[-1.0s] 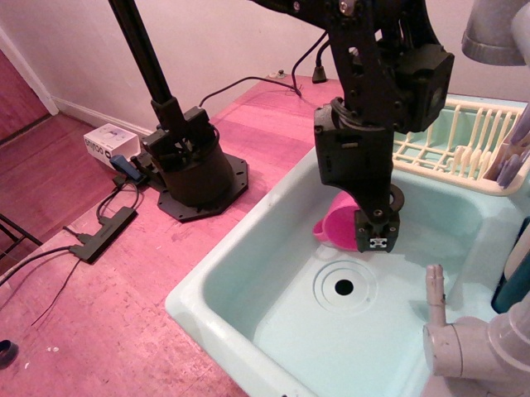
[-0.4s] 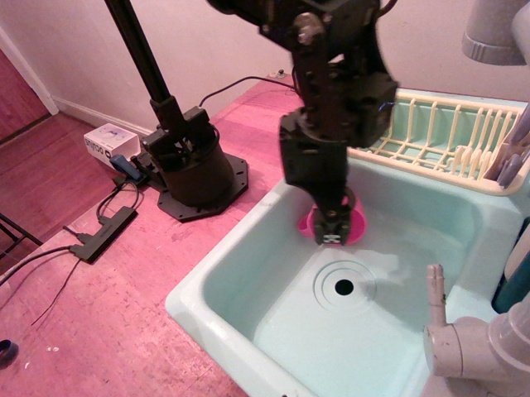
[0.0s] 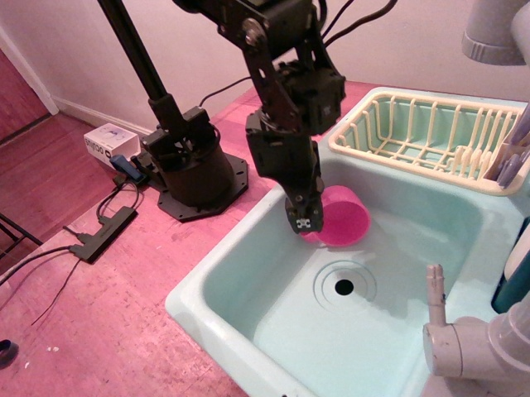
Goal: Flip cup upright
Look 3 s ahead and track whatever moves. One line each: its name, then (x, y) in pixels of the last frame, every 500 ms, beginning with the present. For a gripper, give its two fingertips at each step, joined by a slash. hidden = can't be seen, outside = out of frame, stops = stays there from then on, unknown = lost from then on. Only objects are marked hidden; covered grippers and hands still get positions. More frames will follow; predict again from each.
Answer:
pink plastic cup: (340, 217) (341, 232) (342, 246) (342, 253) stops
black robot gripper: (300, 232)/(305, 212) (316, 248)/(316, 231) (332, 264)/(327, 250) (340, 269)/(333, 254) (344, 268)/(337, 248) (347, 266)/(340, 243) (347, 266)/(340, 243)

